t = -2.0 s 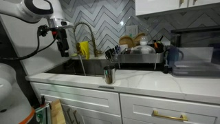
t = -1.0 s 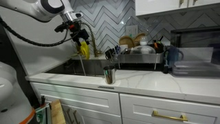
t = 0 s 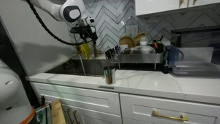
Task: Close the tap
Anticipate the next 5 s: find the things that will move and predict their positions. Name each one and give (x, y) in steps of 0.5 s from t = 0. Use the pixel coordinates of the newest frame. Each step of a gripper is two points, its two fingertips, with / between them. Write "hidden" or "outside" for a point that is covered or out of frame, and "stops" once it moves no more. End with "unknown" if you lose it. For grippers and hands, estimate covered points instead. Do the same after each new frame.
gripper: (95, 44)/(87, 43) (98, 44)/(90, 43) (100, 46)/(92, 45) (102, 47)/(94, 46) (103, 47)/(95, 46) (104, 47)/(96, 46) (104, 49)/(97, 48) (102, 50)/(98, 49) (101, 50)/(100, 50) stops

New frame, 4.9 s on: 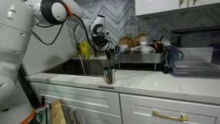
gripper: (101, 49)/(100, 49) (102, 48)/(101, 48) (102, 47)/(101, 47) (102, 47)/(101, 47) (104, 46)/(100, 45) (106, 45)/(99, 44) (104, 47)/(100, 46) (102, 47)/(101, 47) stops

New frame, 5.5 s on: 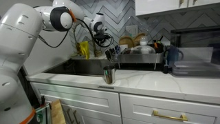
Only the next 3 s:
gripper: (100, 46)/(99, 46) (100, 46)/(98, 46) (100, 43)/(94, 43) (103, 43)/(96, 43) (102, 44)/(94, 44) (98, 41)/(90, 42) (92, 40)/(82, 41)

